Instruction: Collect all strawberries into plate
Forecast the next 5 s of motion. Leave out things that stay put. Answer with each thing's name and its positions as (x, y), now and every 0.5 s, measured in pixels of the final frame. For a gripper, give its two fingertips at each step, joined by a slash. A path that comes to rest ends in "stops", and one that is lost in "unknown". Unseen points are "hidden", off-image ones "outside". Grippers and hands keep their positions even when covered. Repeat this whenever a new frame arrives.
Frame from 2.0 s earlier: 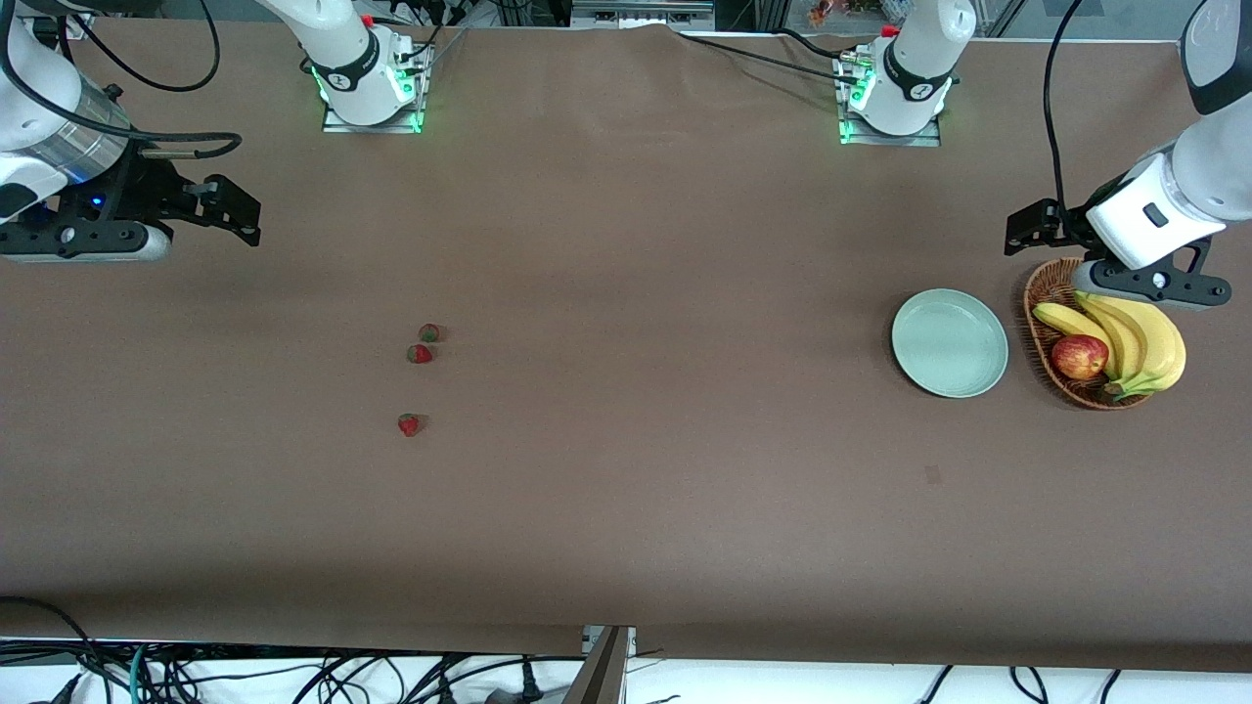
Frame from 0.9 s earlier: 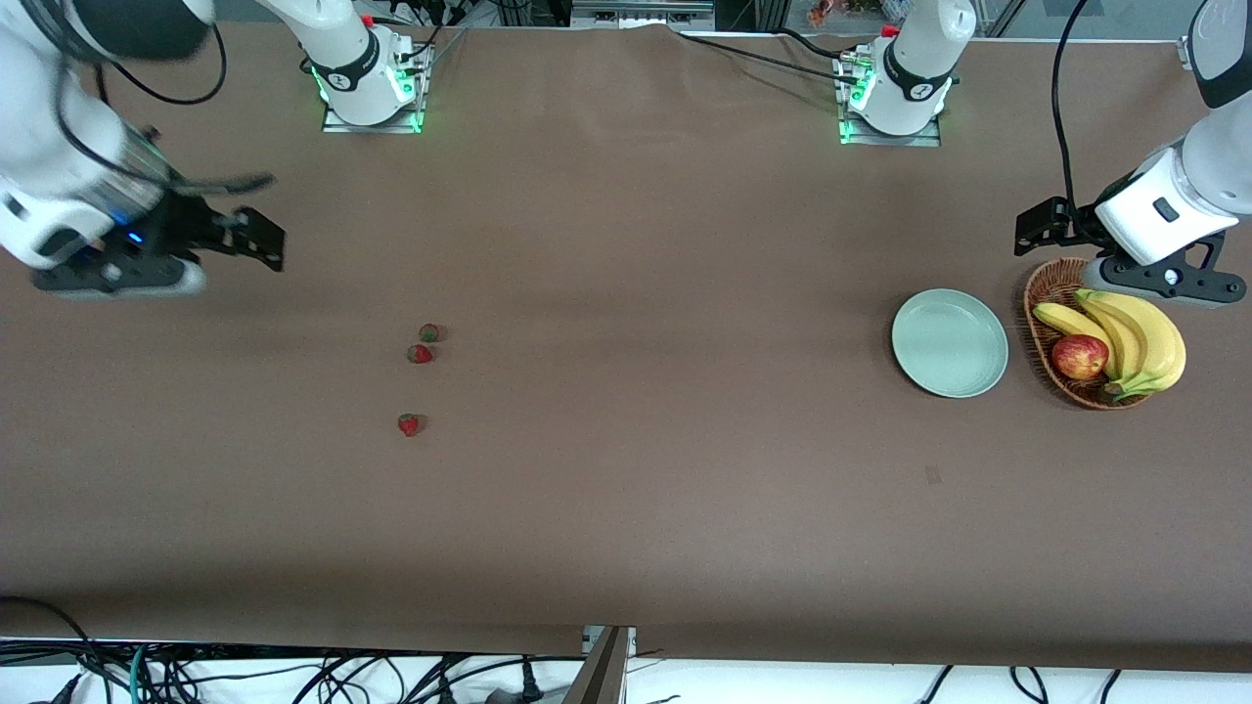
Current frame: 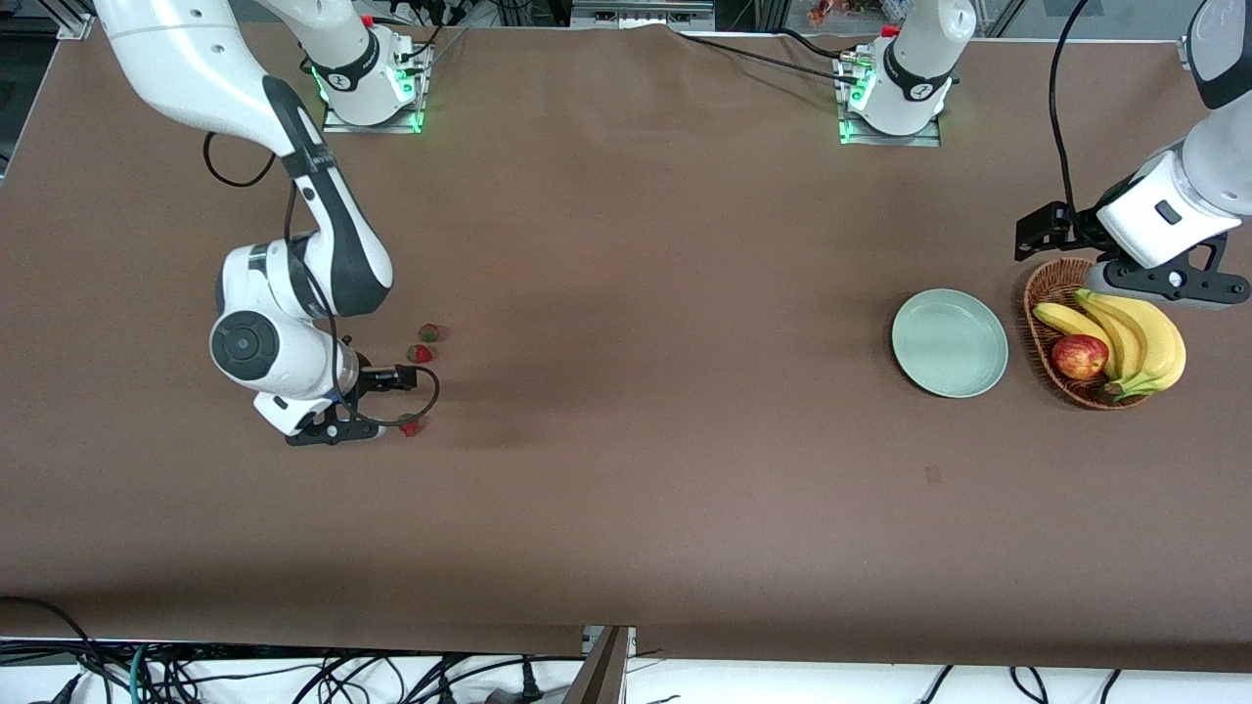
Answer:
red strawberry: (409, 424) (409, 424) (409, 424) (409, 426) (436, 426) (555, 392) (687, 359) (741, 345) (778, 335) (814, 325) (814, 325)
robot's left gripper: (1019, 253)/(1094, 264) (1020, 262)/(1094, 269) (1019, 263)/(1093, 269) (1018, 265)/(1092, 270) (1015, 265)/(1088, 270) (1014, 266)/(1086, 271) (1014, 267)/(1087, 272) (1016, 271)/(1087, 275) (993, 294)/(1059, 297) (902, 315)/(961, 317) (802, 325)/(852, 326)
robot's right gripper: (351, 392)/(404, 387) (376, 410)/(422, 406) (387, 419)/(422, 415) (391, 425)/(421, 422) (419, 425)/(436, 424) (540, 395)/(557, 397) (682, 359)/(697, 364) (769, 305)/(787, 312) (710, 339)/(750, 355) (536, 382)/(591, 388) (389, 399)/(445, 397)

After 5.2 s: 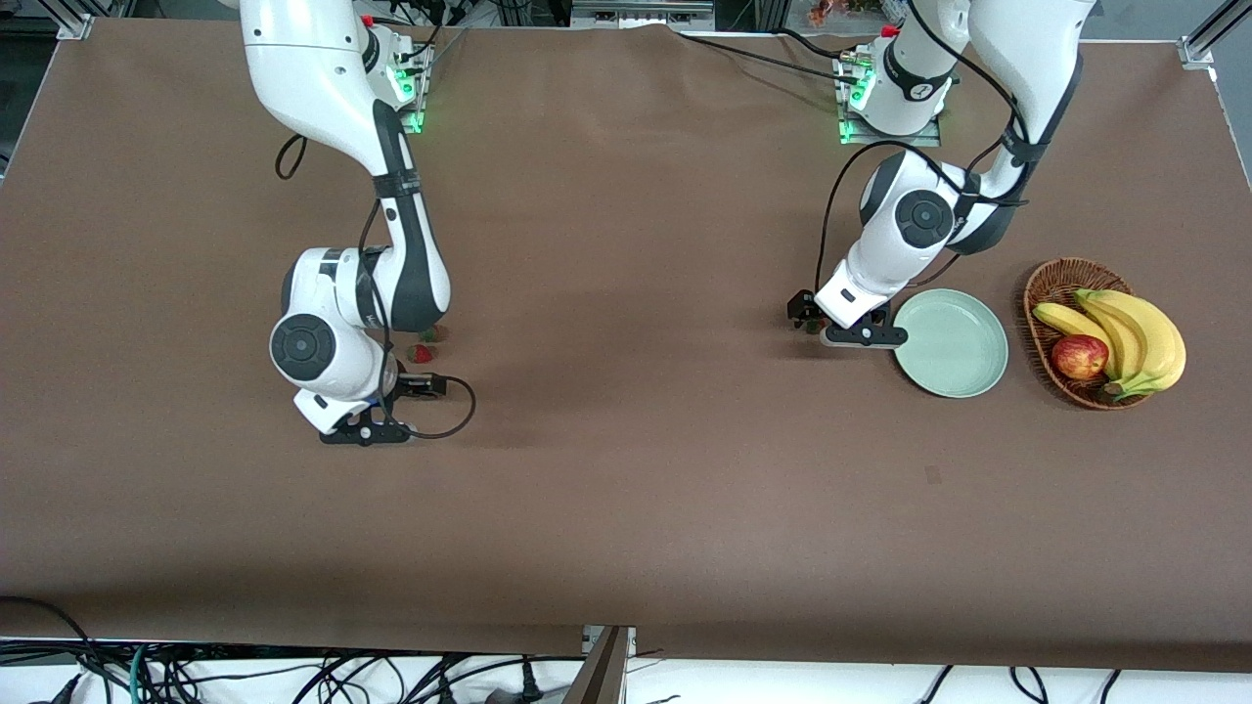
red strawberry: (814, 325) (814, 325) (814, 325) hidden hidden hidden (980, 340) (980, 340) hidden hidden hidden
red strawberry: (419, 354) (419, 354) (419, 354) (419, 355) (430, 369) (522, 365) (670, 345) (765, 331) (833, 414) (829, 452) (827, 462)
robot's left gripper: (797, 323)/(845, 325) (792, 321)/(839, 322) (804, 323)/(822, 323) (848, 329)/(866, 328) (961, 338)/(980, 339) (970, 337)/(988, 339) (963, 338)/(1003, 342) (956, 339)/(1008, 342) (926, 340)/(977, 341) (850, 363)/(900, 358) (818, 425)/(865, 414)
robot's right gripper: (379, 392)/(431, 392) (387, 360)/(433, 364) (394, 349)/(431, 353) (407, 349)/(428, 351) (421, 364)/(439, 365) (511, 358)/(530, 361) (667, 340)/(683, 347) (756, 305)/(778, 316) (694, 329)/(736, 348) (519, 386)/(573, 393) (416, 388)/(469, 388)

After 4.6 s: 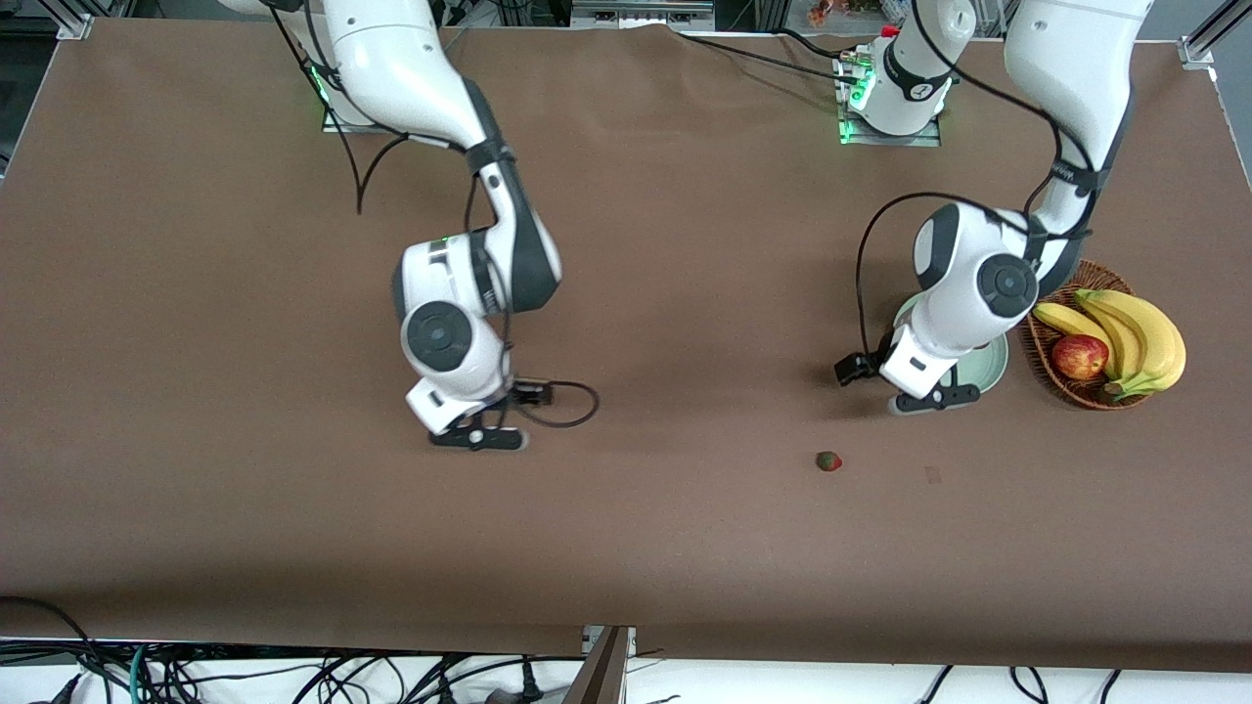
red strawberry: (827, 462) (827, 462) (827, 462) (827, 462) (830, 464) hidden (949, 350) (951, 349) (955, 346) (959, 344) hidden
red strawberry: hidden hidden (430, 332) (430, 332) (430, 332) (430, 332) (480, 341) (582, 344) (694, 341) (800, 337) (804, 319)
robot's left gripper: (841, 381)/(890, 374) (812, 437)/(859, 425) (800, 454)/(846, 441) (801, 463)/(839, 452) (811, 459)/(830, 452) (844, 436)/(866, 432) (930, 367)/(953, 367) (942, 336)/(963, 337) (935, 338)/(979, 340) (942, 336)/(997, 340) (856, 334)/(909, 334)
robot's right gripper: (476, 399)/(531, 402) (397, 377)/(449, 377) (415, 340)/(456, 341) (421, 329)/(450, 330) (425, 332)/(446, 332) (423, 336)/(445, 335) (463, 345)/(480, 345) (623, 354)/(637, 361) (746, 338)/(759, 348) (745, 333)/(773, 355) (655, 355)/(699, 378)

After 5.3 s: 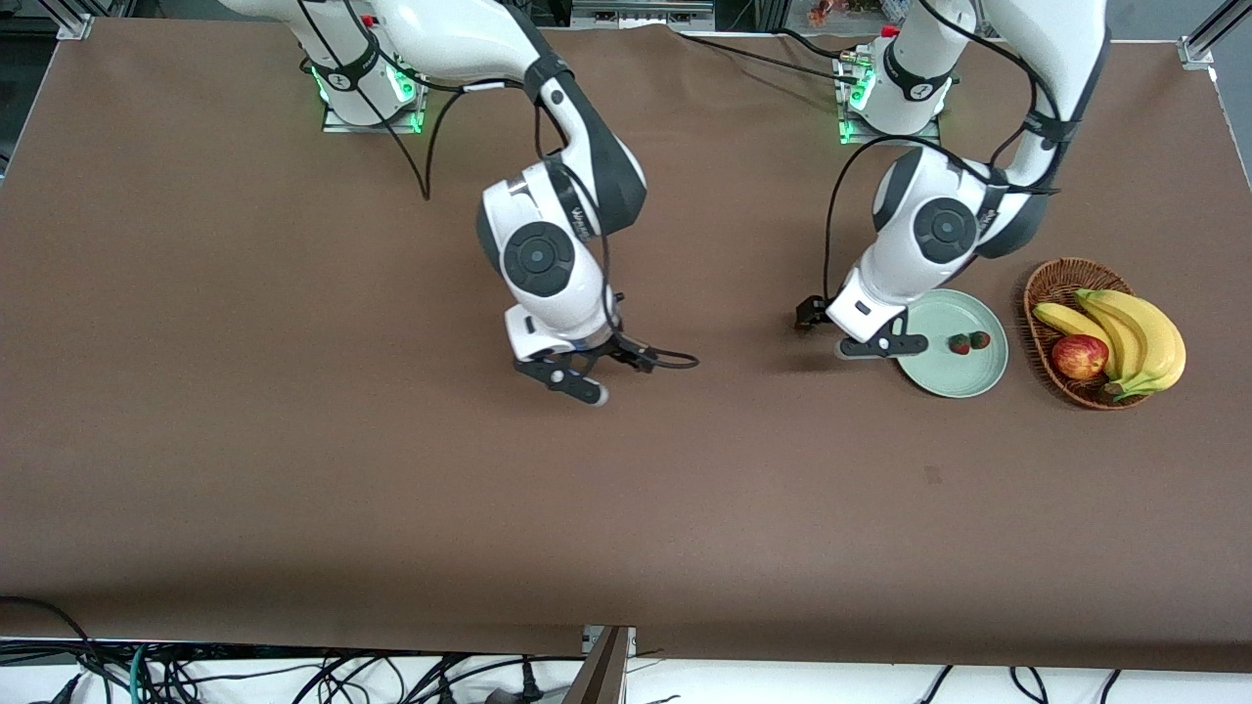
red strawberry: (804, 319) (804, 319) (804, 319) (804, 319) hidden hidden hidden (933, 352) stops
robot's left gripper: (807, 324)/(859, 322) (791, 317)/(839, 316) (787, 318)/(830, 316) (798, 317)/(815, 316) (857, 340)/(875, 338) (946, 348)/(964, 348) (928, 344)/(947, 345) (923, 352)/(967, 354) (962, 322)/(1022, 327) (986, 265)/(1052, 276) (1000, 249)/(1070, 260)
robot's right gripper: (586, 343)/(637, 366) (505, 335)/(563, 354) (315, 308)/(381, 317) (215, 216)/(286, 218) (205, 222)/(279, 222) (192, 222)/(269, 222) (165, 220)/(244, 221) stops

